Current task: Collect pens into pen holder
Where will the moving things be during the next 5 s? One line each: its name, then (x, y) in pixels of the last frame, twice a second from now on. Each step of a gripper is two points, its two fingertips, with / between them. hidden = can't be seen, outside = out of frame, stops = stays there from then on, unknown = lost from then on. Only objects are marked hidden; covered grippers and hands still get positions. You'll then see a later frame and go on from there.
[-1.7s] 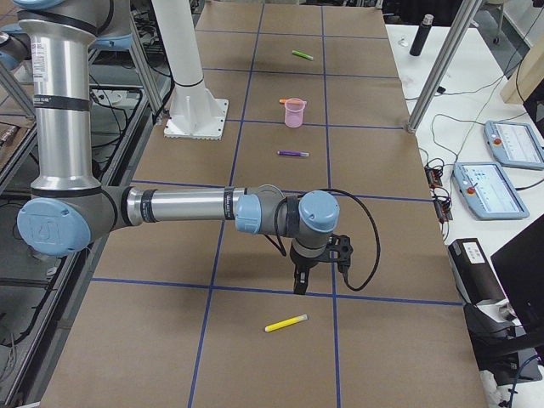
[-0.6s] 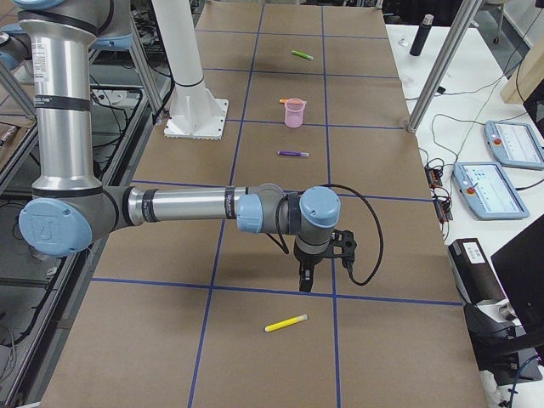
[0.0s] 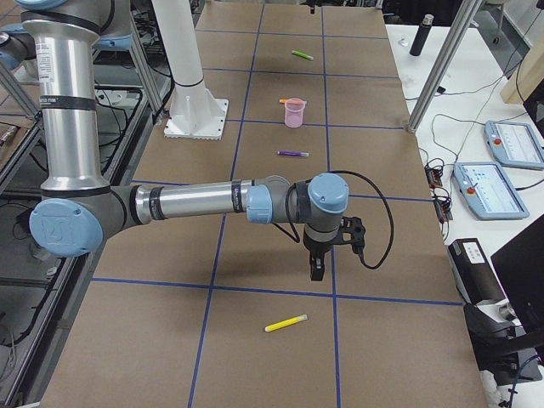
green pen: (303, 55) (303, 55) (303, 55) (303, 55) (303, 55) (303, 55) (302, 56) (302, 56) (306, 52) (314, 46) (325, 46)
robot's left gripper: (318, 11)/(312, 17) (314, 28)/(309, 34) (314, 40)/(310, 46) (312, 50)/(307, 56) (310, 53)/(305, 60) (308, 56)/(303, 62) (306, 57)/(303, 62) (305, 59)/(303, 63) (305, 60)/(304, 61) (321, 47)/(320, 48) (342, 38)/(342, 39)
robot's right gripper: (313, 247)/(314, 276) (313, 242)/(315, 271) (313, 242)/(316, 271) (313, 241)/(316, 270) (313, 239)/(316, 268) (313, 238)/(316, 267) (314, 238)/(316, 266) (314, 238)/(317, 266) (314, 239)/(317, 267) (313, 241)/(316, 270) (313, 259)/(317, 287)

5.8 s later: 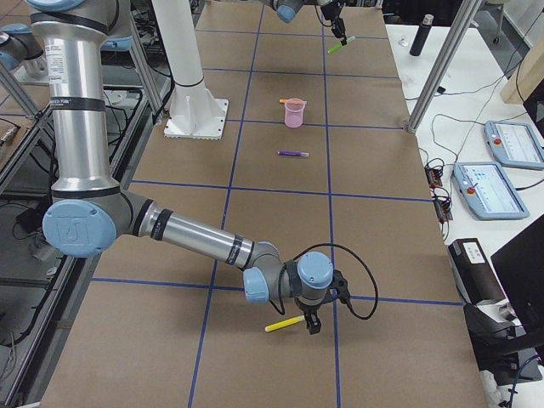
green pen: (341, 45) (341, 45) (341, 45) (341, 45) (341, 45) (336, 47) (326, 57) (316, 75) (305, 93) hidden hidden
yellow pen: (286, 323) (286, 323) (286, 323) (287, 322) (289, 320) (299, 301) (313, 278) (325, 264) (337, 249) (340, 215) (343, 180)
robot's left gripper: (345, 47)/(344, 48) (345, 48)/(344, 49) (345, 48)/(344, 49) (345, 48)/(344, 49) (345, 48)/(344, 49) (344, 44)/(343, 45) (321, 64)/(319, 65) (307, 82)/(305, 83) (309, 94)/(307, 95) (306, 102)/(304, 103) (304, 91)/(295, 95)
robot's right gripper: (301, 298)/(310, 326) (294, 305)/(302, 331) (289, 312)/(297, 333) (289, 315)/(295, 331) (291, 320)/(293, 325) (302, 297)/(304, 302) (322, 266)/(324, 271) (337, 250)/(340, 254) (343, 243)/(346, 248) (349, 223)/(352, 228) (355, 181)/(357, 186)

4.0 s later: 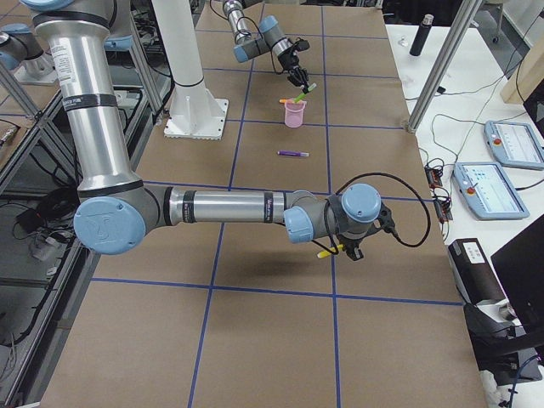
green pen: (305, 93) hidden hidden hidden hidden hidden hidden hidden (294, 113) stops
yellow pen: (337, 249) (340, 214) (343, 180) (346, 145) (339, 127) (332, 110) (327, 105) (323, 99) (318, 94) stops
robot's left gripper: (309, 94)/(307, 95) (306, 102)/(304, 103) (304, 91)/(295, 95) (308, 76)/(303, 81) (304, 72)/(303, 79) (300, 86)/(299, 94) (297, 93)/(297, 102) (296, 99)/(296, 106) (296, 101)/(296, 106) stops
robot's right gripper: (343, 243)/(346, 248) (349, 223)/(352, 228) (355, 181)/(357, 186) (351, 140)/(354, 144) (345, 117)/(347, 121) (336, 106)/(338, 110) (325, 95)/(328, 98) (321, 91)/(323, 94) stops

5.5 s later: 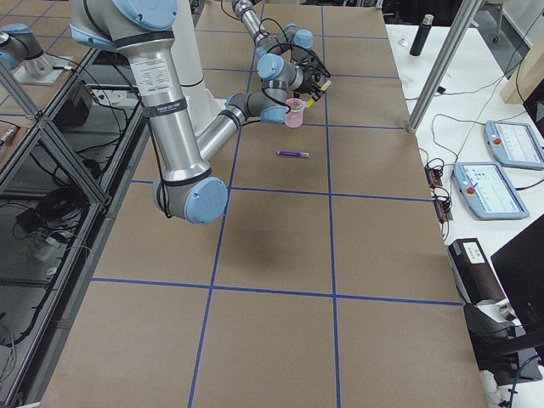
yellow pen: (318, 94) (318, 94) (318, 91) (319, 89) (318, 84) (315, 81) (309, 88) (304, 97) (298, 106) (295, 111) hidden
orange pen: (293, 102) (293, 102) hidden hidden hidden (328, 65) (331, 61) (334, 58) (338, 55) (334, 58) (320, 67)
robot's left gripper: (295, 104)/(294, 108) (295, 104)/(294, 108) (295, 105)/(295, 107) (300, 100)/(300, 101) (322, 77)/(322, 78) (330, 68)/(330, 69) (332, 66)/(332, 67) (332, 66)/(333, 68) (335, 63)/(335, 65) (340, 58)/(339, 59) (324, 70)/(322, 71)
robot's right gripper: (320, 90)/(323, 93) (320, 90)/(323, 93) (321, 90)/(323, 93) (321, 89)/(323, 92) (323, 79)/(325, 82) (318, 77)/(319, 80) (311, 85)/(312, 88) (301, 91)/(304, 95) (297, 79)/(305, 93) (305, 102)/(307, 118) (306, 130)/(304, 145)

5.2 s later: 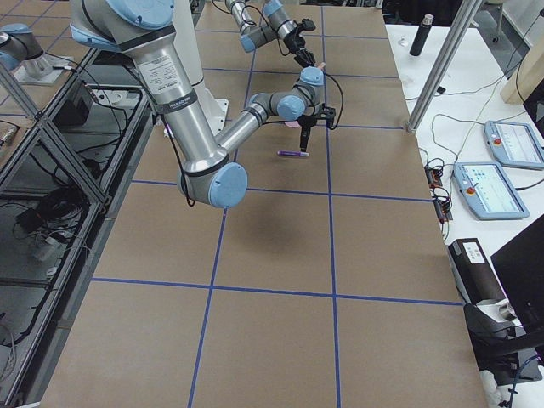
purple pen: (293, 154) (293, 154) (293, 154) (293, 154) (293, 154) (293, 154) (293, 154) (293, 154) (293, 154) (293, 151) (298, 140)
robot's left gripper: (317, 76)/(315, 76) (314, 80)/(312, 81) (313, 83)/(311, 83) (308, 93)/(306, 94) (304, 99)/(302, 100) (305, 95)/(298, 98) (306, 88)/(297, 90) (314, 81)/(305, 84) (318, 79)/(310, 82) (318, 79)/(310, 82) (328, 71)/(321, 76)
robot's right gripper: (306, 136)/(303, 151) (306, 144)/(303, 159) (302, 146)/(299, 159) (301, 146)/(299, 159) (301, 146)/(299, 159) (300, 146)/(298, 158) (299, 147)/(298, 159) (298, 150)/(297, 161) (298, 152)/(297, 160) (297, 154)/(297, 157) (300, 143)/(300, 146)

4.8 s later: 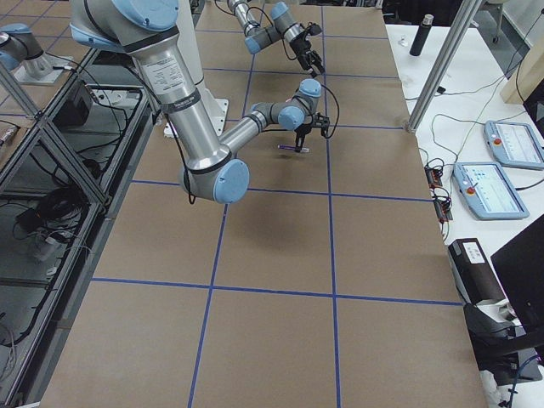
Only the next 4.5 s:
purple pen: (293, 149) (306, 124) (308, 107) (304, 95) (301, 91) (299, 99) (297, 104) (294, 110) stops
robot's left gripper: (323, 75)/(315, 79) (338, 55)/(334, 60) (339, 39)/(335, 46) (337, 36)/(334, 44) (336, 36)/(333, 45) (336, 36)/(333, 45) (336, 37)/(333, 45) (338, 32)/(336, 41) (337, 27)/(335, 37) (326, 20)/(323, 29)
robot's right gripper: (298, 149)/(297, 152) (309, 125)/(309, 128) (321, 90)/(321, 94) (310, 80)/(312, 83) (303, 87)/(305, 90) (301, 95)/(303, 97) (296, 83)/(304, 93) (302, 75)/(310, 91) (323, 111)/(326, 130) (343, 182)/(343, 203)

